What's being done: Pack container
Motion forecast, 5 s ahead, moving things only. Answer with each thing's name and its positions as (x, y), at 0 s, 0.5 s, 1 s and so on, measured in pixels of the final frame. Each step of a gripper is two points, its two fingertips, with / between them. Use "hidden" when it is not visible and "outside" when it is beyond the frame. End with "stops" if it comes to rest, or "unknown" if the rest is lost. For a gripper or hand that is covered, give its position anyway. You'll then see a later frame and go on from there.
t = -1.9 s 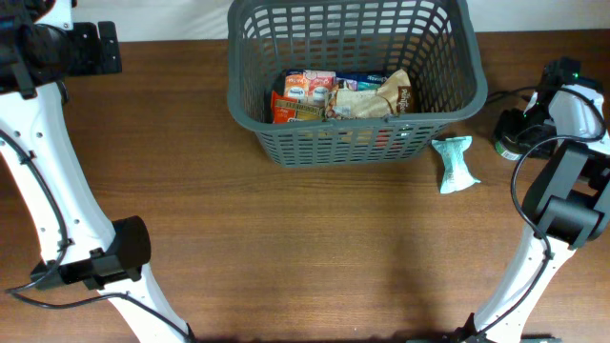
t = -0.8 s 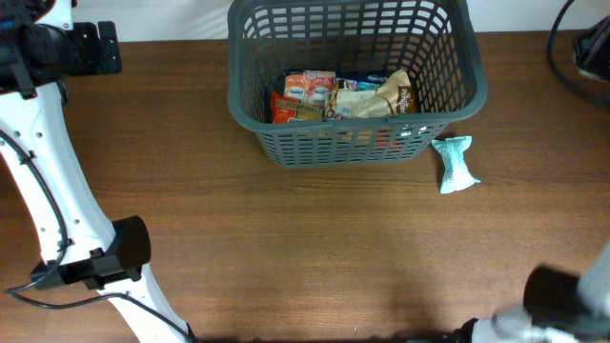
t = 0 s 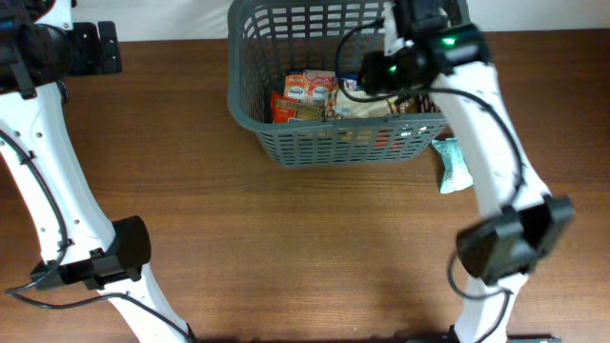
mint green packet: (456, 165) (456, 165) (456, 165) (456, 165) (456, 165) (456, 165) (460, 162) (505, 109) (492, 53) (354, 44) (319, 89)
right gripper: (364, 71)/(376, 93) (433, 53)/(436, 81) (502, 35)/(495, 69) (538, 59)/(557, 85) (485, 123)/(527, 141) (456, 147)/(471, 164) (456, 154)/(461, 166) (501, 104)/(506, 113) (489, 51)/(495, 60) (355, 48)/(360, 57) (319, 85)/(327, 94)

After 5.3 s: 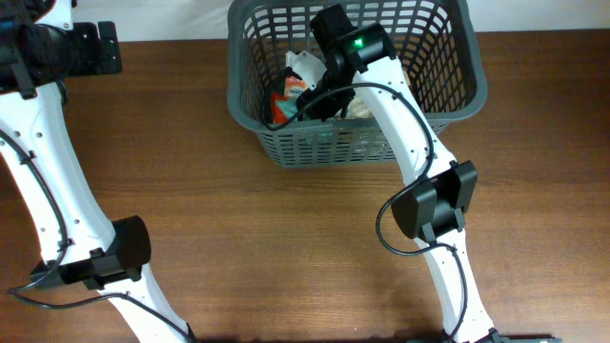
mint green packet: (298, 116) (302, 124) stops
right gripper: (297, 107)/(307, 116) (342, 45)/(349, 71) outside outside outside outside (494, 237)/(573, 247) (436, 221)/(503, 219) stops

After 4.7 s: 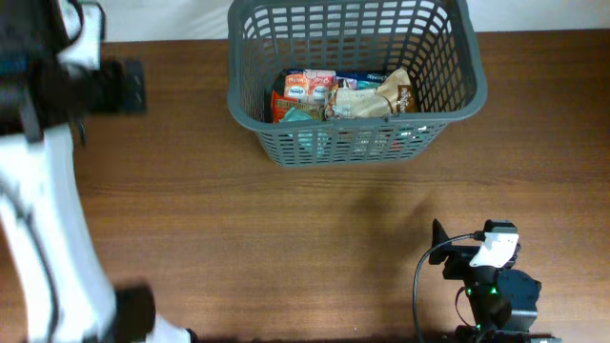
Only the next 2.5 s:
left gripper: outside (34, 177)/(146, 161) (117, 201)/(193, 200) (143, 209)/(208, 210) (150, 211)/(212, 212) (150, 211)/(212, 212)

